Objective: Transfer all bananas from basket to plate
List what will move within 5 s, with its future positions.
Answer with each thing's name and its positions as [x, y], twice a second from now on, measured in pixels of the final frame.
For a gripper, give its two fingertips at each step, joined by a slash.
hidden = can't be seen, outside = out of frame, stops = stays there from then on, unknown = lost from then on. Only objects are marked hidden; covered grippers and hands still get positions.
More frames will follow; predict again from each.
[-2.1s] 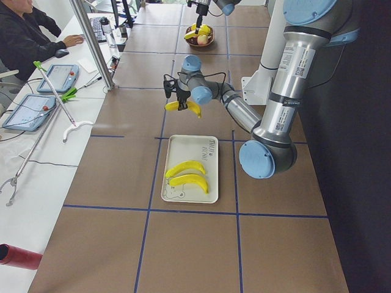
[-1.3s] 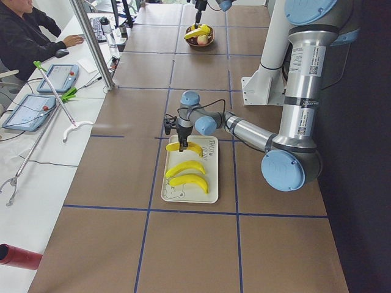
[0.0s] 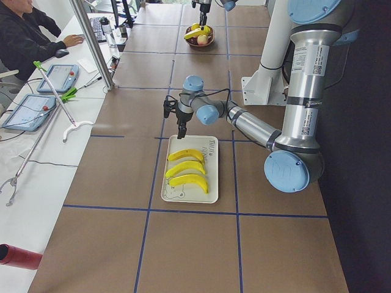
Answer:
yellow banana: [195, 34] [195, 33] [194, 33] [192, 29] [189, 23] [187, 26] [188, 40] [189, 54] [191, 63] stops
robot's left gripper: [179, 138]/[179, 125] [179, 137]/[179, 124] [179, 137]/[179, 124] [179, 137]/[179, 123] [178, 132]/[177, 119] [177, 104]/[173, 91] [180, 83]/[176, 68] [181, 72]/[176, 57] [184, 68]/[179, 54] [188, 71]/[184, 57] [192, 70]/[188, 57]
robot's right gripper: [203, 31]/[201, 27] [203, 33]/[201, 29] [202, 34]/[201, 32] [200, 30]/[199, 29] [197, 20]/[197, 19] [188, 21]/[188, 21] [187, 40]/[187, 40] [198, 58]/[198, 59] [203, 63]/[203, 64] stops

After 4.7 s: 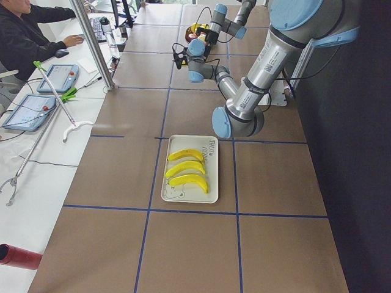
yellow banana: [192, 63] [194, 63] [193, 63] [189, 76] [183, 102] [177, 129] [179, 135] [181, 140] [183, 145] stops
robot's left gripper: [190, 71]/[186, 57] [192, 68]/[189, 58] [190, 65]/[188, 61] [182, 69]/[181, 64] [170, 97]/[168, 92] [172, 131]/[171, 126] [176, 147]/[174, 139] [181, 147]/[178, 132] [173, 153]/[173, 136] [164, 178]/[169, 160] [166, 211]/[172, 189]
robot's right gripper: [203, 63]/[203, 64] [203, 63]/[203, 64] [203, 62]/[203, 63] [205, 53]/[205, 56] [198, 36]/[198, 38] [190, 25]/[190, 23] [188, 22]/[188, 19] [188, 17]/[187, 12] [187, 9]/[185, 4] [192, 6]/[191, 2] [192, 4]/[192, 0]

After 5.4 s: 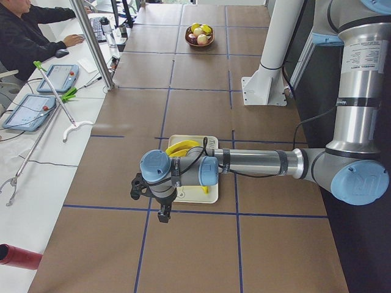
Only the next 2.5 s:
robot's right gripper: [193, 4]/[193, 0] [195, 4]/[196, 1] outside stops

